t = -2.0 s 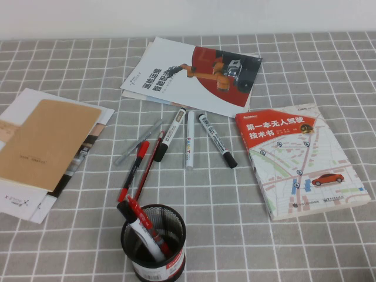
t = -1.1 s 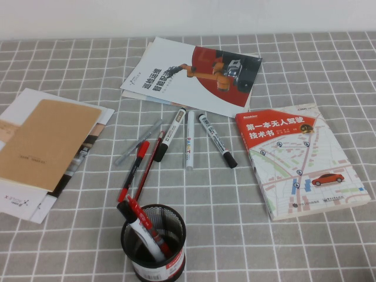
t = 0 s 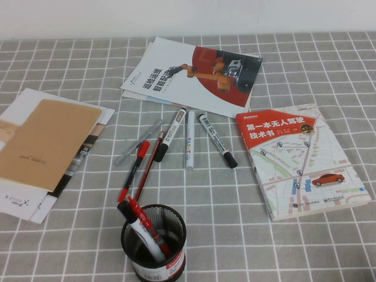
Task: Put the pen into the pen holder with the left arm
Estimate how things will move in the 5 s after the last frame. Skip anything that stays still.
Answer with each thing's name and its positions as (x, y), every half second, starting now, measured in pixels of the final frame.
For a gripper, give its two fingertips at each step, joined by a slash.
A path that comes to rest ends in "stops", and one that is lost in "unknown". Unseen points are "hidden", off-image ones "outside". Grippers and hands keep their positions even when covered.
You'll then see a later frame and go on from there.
grey pen: (139, 142) (139, 142) (139, 142) (139, 142) (138, 142) (138, 141) (137, 141) (135, 115) (133, 90) (97, 74) (80, 114)
robot's left gripper: outside outside (37, 147)/(37, 147) (103, 127)/(103, 127) (139, 128)/(139, 128) (126, 137)/(137, 144) (127, 141)/(137, 148) (129, 147)/(130, 149) (126, 111)/(128, 112) (100, 65)/(103, 66) (76, 144)/(80, 145)

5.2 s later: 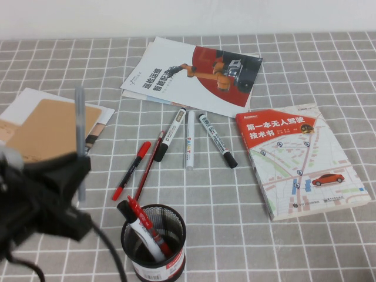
grey pen: (81, 145) (110, 175) (137, 187) (160, 191) (162, 193) (164, 197) (157, 211) (151, 224) stops
white marker with black cap: (140, 230) (140, 230) (140, 230) (140, 230) (140, 230) (140, 230) (138, 234) (136, 237) stops
robot's left gripper: (81, 159)/(84, 160) (111, 186)/(115, 188) (145, 205)/(148, 208) (161, 206)/(164, 208) (159, 203)/(162, 205) (163, 210)/(166, 211) (156, 203)/(173, 213) (140, 196)/(141, 196) (134, 239)/(134, 239) (132, 239)/(132, 240) (130, 229)/(130, 229)

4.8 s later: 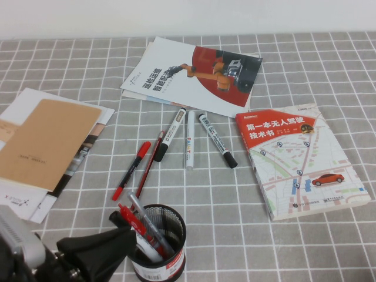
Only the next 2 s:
robot's left gripper: (132, 237)/(132, 237) (114, 216)/(114, 216) (13, 193)/(13, 193) outside outside

